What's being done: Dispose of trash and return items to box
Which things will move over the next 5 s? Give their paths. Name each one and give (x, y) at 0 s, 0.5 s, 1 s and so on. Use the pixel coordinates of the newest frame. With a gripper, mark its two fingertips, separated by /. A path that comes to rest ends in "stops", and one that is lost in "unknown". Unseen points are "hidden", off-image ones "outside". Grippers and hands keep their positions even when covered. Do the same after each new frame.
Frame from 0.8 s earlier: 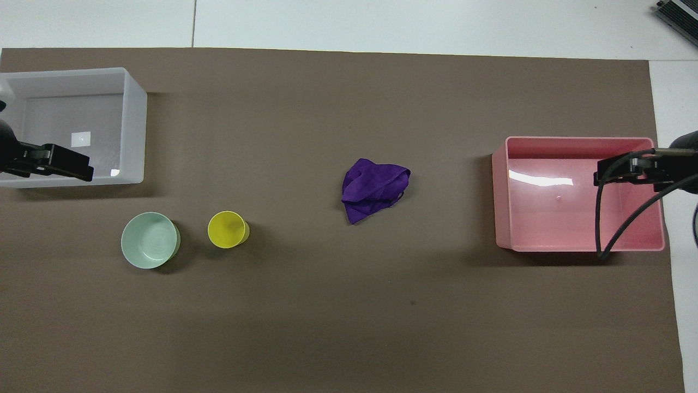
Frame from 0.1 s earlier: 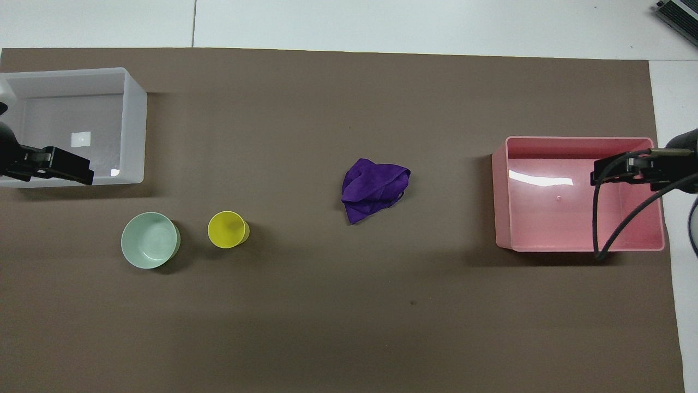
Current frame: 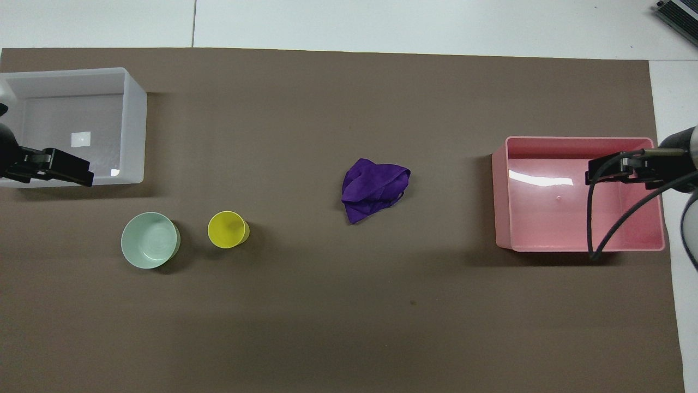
pale green bowl: (150, 240) (150, 240) (150, 240) (150, 240) (150, 240) (139, 232) (82, 184) (56, 132) (69, 118) (79, 121) (81, 121)
purple cloth: (374, 189) (374, 189) (374, 189) (374, 189) (374, 189) (374, 189) (375, 189) (386, 180) (442, 160) (557, 160) (629, 183)
robot's left gripper: (85, 178)/(27, 175) (71, 191)/(14, 192) (89, 223)/(39, 226) (137, 239)/(96, 242) (147, 252)/(127, 253) (123, 238)/(121, 238) (54, 192)/(52, 192) (26, 120)/(24, 120) (53, 130)/(51, 131) (61, 129)/(43, 136) (52, 108)/(9, 125)
robot's right gripper: (648, 182)/(590, 178) (622, 186)/(565, 185) (589, 179)/(535, 179) (477, 164)/(431, 162) (402, 170)/(362, 172) (384, 178)/(346, 181) (378, 180)/(357, 182) (383, 172)/(380, 172) (455, 146)/(452, 145) (594, 148)/(590, 147) (695, 170)/(691, 170)

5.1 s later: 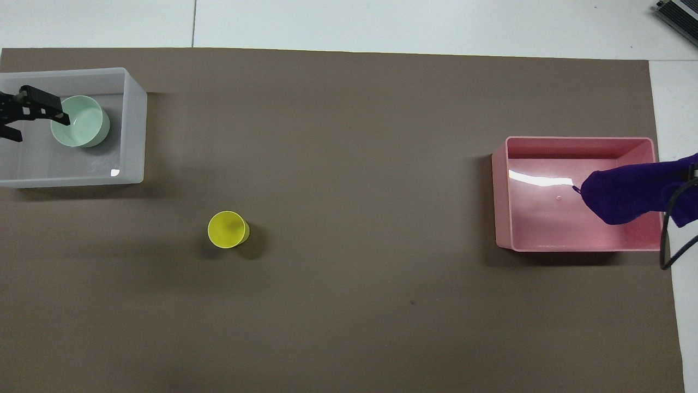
yellow cup: (228, 229) (228, 229) (228, 229) (225, 231) (153, 192) (54, 141) (50, 114) (71, 122) stops
purple cloth: (645, 191) (602, 193) (569, 197) (559, 198) stops
robot's left gripper: (67, 124)/(22, 139) (173, 186)/(127, 191) (222, 229)/(182, 231) (216, 233)/(208, 234) (157, 203)/(155, 203) (33, 149)/(31, 150) (33, 122)/(31, 122) (62, 129)/(57, 132) (57, 103)/(25, 121) (53, 139)/outside (92, 163)/(34, 169)
robot's right gripper: (689, 177)/(686, 177) (631, 181)/(628, 181) (586, 187)/(581, 187) (585, 179)/(548, 178) (621, 182)/(571, 178) (664, 196)/(606, 191) outside/(636, 192) (687, 186)/(627, 191) (684, 189)/(623, 194) stops

